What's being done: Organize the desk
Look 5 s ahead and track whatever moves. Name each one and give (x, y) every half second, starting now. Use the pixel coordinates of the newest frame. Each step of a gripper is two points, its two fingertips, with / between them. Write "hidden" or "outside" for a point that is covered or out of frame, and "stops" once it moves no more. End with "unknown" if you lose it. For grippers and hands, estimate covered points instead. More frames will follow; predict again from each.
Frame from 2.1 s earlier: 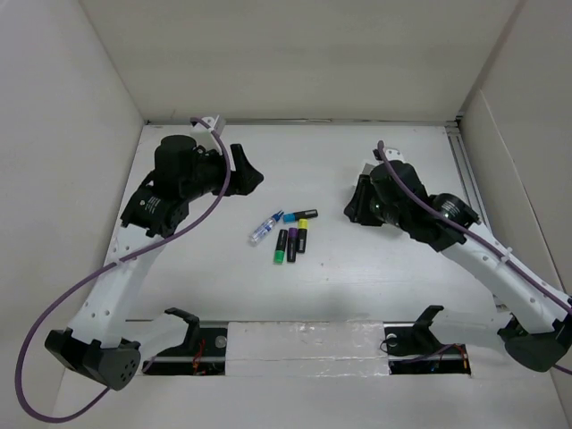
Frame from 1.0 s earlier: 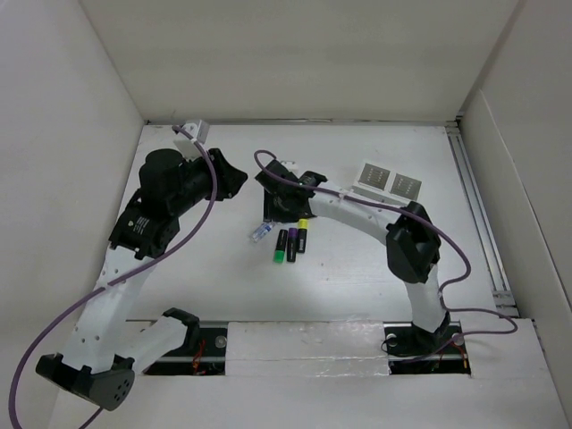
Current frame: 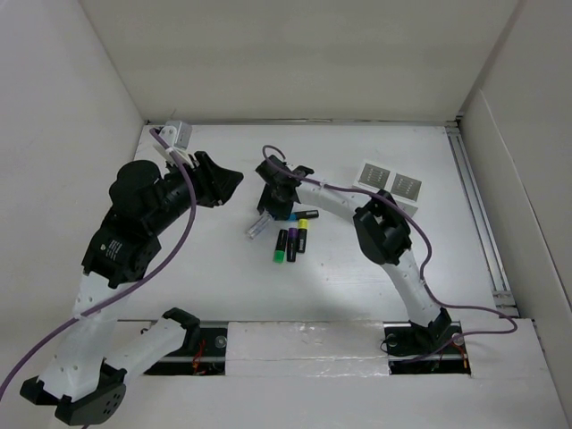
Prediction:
clear spray bottle with blue cap: (262, 223) (256, 221) (277, 182) (330, 154) (383, 167) (379, 178) stops
yellow-capped black highlighter: (302, 236) (302, 236) (302, 236) (302, 236) (302, 236) (302, 236) (302, 236) (302, 236) (302, 236) (306, 234) (314, 226)
robot's left gripper: (231, 172)/(242, 173) (234, 175)/(244, 177) (220, 166)/(241, 166) (251, 161)/(272, 161) (266, 173)/(286, 173) (284, 177)/(309, 184) (266, 164)/(291, 166) (264, 166)/(289, 168) (253, 171)/(278, 171) stops
robot's right gripper: (262, 213)/(274, 218) (257, 213)/(264, 216) (252, 175)/(259, 178) (383, 124)/(391, 129) (390, 150)/(398, 154) (381, 156)/(390, 160) (375, 150)/(375, 150) (307, 212)/(322, 212) (299, 228)/(315, 227) (300, 227)/(312, 227) (311, 220)/(317, 220)

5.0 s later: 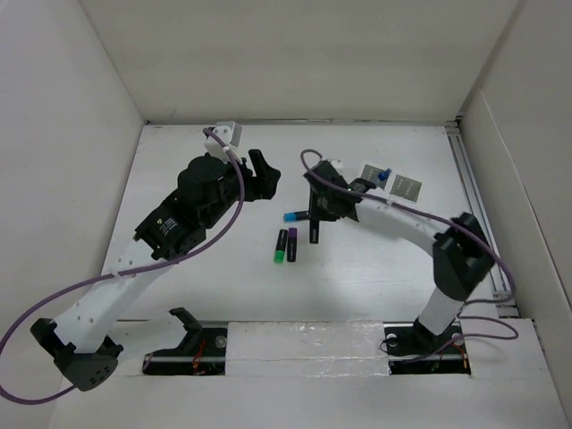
yellow-capped black highlighter: (315, 225) (392, 172) (414, 175) (404, 183) (397, 193) (395, 196) (395, 196) (395, 196) (395, 196) hidden (395, 196)
purple-capped black highlighter: (292, 245) (292, 245) (292, 245) (292, 245) (292, 245) (292, 245) (292, 245) (293, 245) (299, 224) (350, 187) (409, 179)
robot's left gripper: (253, 170)/(279, 172) (267, 171)/(292, 174) (268, 165)/(293, 169) (271, 162)/(297, 167) (268, 165)/(293, 169) (269, 162)/(295, 165) (263, 156)/(290, 159) (262, 154)/(289, 158) (257, 153)/(285, 157) (269, 152)/(296, 156) (267, 150)/(295, 153)
robot's right gripper: (312, 215)/(318, 215) (418, 153)/(424, 158) (425, 160)/(430, 165) (411, 167)/(417, 171) (395, 159)/(395, 159) (295, 228)/(312, 227) (288, 234)/(299, 233) (289, 233)/(301, 233) (291, 229)/(298, 229) (374, 149)/(379, 152) (424, 166)/(430, 171)

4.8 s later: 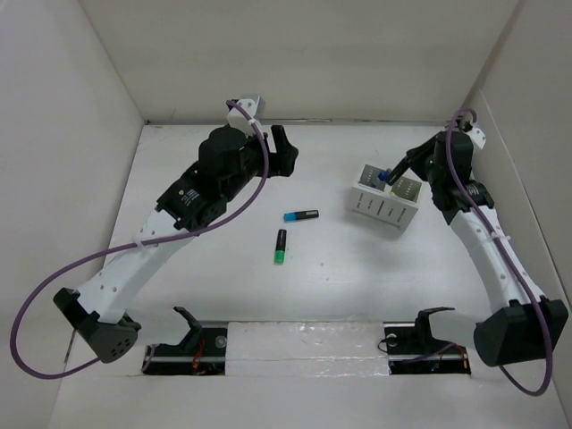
purple-capped black highlighter: (399, 170) (419, 188) (414, 188) (409, 190) (404, 195) hidden (403, 193) stops
green-capped black highlighter: (281, 246) (281, 246) (281, 246) (281, 246) (281, 246) (281, 246) (281, 246) (281, 246) (280, 246) (276, 246) (286, 210)
robot's left gripper: (269, 147)/(297, 150) (264, 153)/(292, 156) (264, 156)/(291, 158) (264, 155)/(291, 158) (265, 155)/(292, 158) (259, 148)/(287, 150) (242, 130)/(273, 131) (219, 140)/(250, 139) (225, 145)/(256, 146) (226, 145)/(258, 146) (236, 139)/(268, 140)
robot's right gripper: (409, 151)/(414, 156) (433, 170)/(438, 174) (430, 168)/(435, 172) (415, 169)/(421, 172) (404, 164)/(419, 172) (379, 167)/(379, 168) (288, 209)/(302, 209) (275, 229)/(293, 228) (271, 244)/(286, 243) (274, 239)/(278, 239) (279, 207)/(285, 208)

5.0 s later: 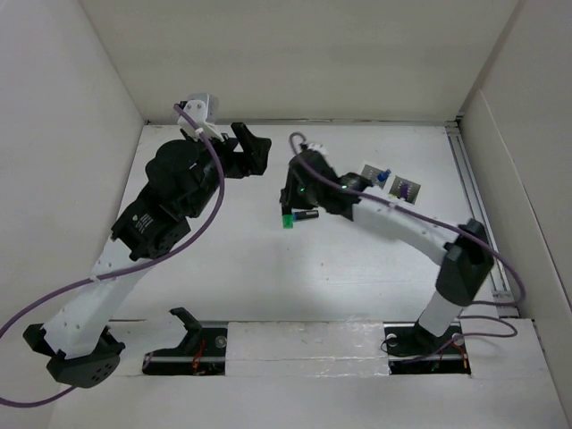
green-capped black highlighter: (287, 208) (400, 174) (415, 180) (409, 190) hidden (411, 191) stops
blue-capped black highlighter: (300, 215) (300, 215) (300, 215) (300, 215) (300, 215) (300, 215) (300, 215) (299, 212) (299, 211) (302, 213) (310, 226)
robot's left gripper: (238, 138)/(269, 139) (265, 134)/(295, 136) (271, 127)/(301, 129) (267, 133)/(297, 135) (264, 144)/(293, 145) (256, 157)/(285, 158) (251, 165)/(279, 166) (251, 165)/(279, 166) (242, 156)/(273, 157) (237, 153)/(269, 153) (254, 159)/(284, 160)
robot's right gripper: (283, 199)/(290, 200) (403, 162)/(408, 166) (419, 169)/(424, 173) (405, 175)/(417, 182) (364, 186)/(364, 186) (311, 213)/(326, 217) (302, 211)/(318, 218) (295, 203)/(309, 209) (297, 202)/(308, 205) (303, 206)/(306, 206) (317, 193)/(317, 193)

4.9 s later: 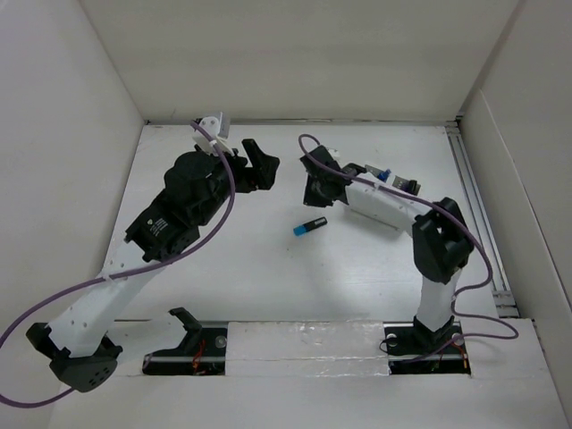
blue-capped black highlighter: (310, 226) (310, 227) (310, 226) (308, 223) (307, 222) (309, 223) (327, 200) (403, 184) (421, 183) (410, 182) (399, 184)
robot's left gripper: (248, 158)/(278, 159) (264, 157)/(293, 158) (257, 157)/(286, 159) (248, 155)/(279, 158) (244, 153)/(275, 156) (242, 152)/(274, 154) (245, 152)/(276, 155) (267, 160)/(296, 164) (274, 162)/(303, 166) stops
robot's right gripper: (309, 203)/(309, 203) (324, 204)/(337, 207) (309, 220)/(327, 226) (303, 212)/(317, 218) (306, 211)/(319, 213) (310, 215)/(315, 215) (313, 203)/(319, 205) (413, 165)/(419, 169) (437, 168)/(443, 172) (421, 160)/(427, 164) (410, 164)/(416, 167)

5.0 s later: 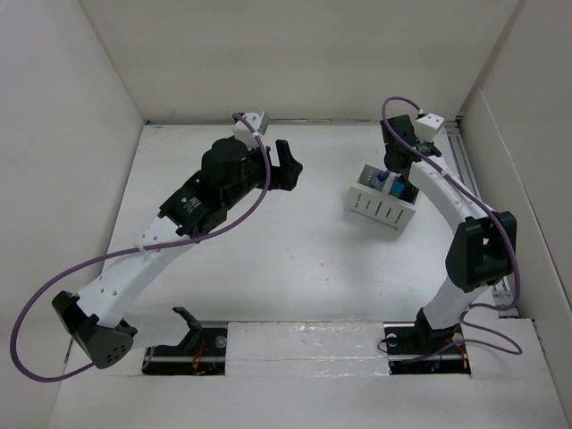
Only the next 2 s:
robot's left gripper: (271, 160)/(301, 165) (271, 161)/(301, 165) (274, 161)/(304, 163) (265, 147)/(296, 144) (259, 155)/(289, 146)
robot's right gripper: (410, 164)/(416, 167) (404, 170)/(414, 174) (366, 172)/(378, 175) (364, 197)/(364, 197) (340, 258)/(340, 258)

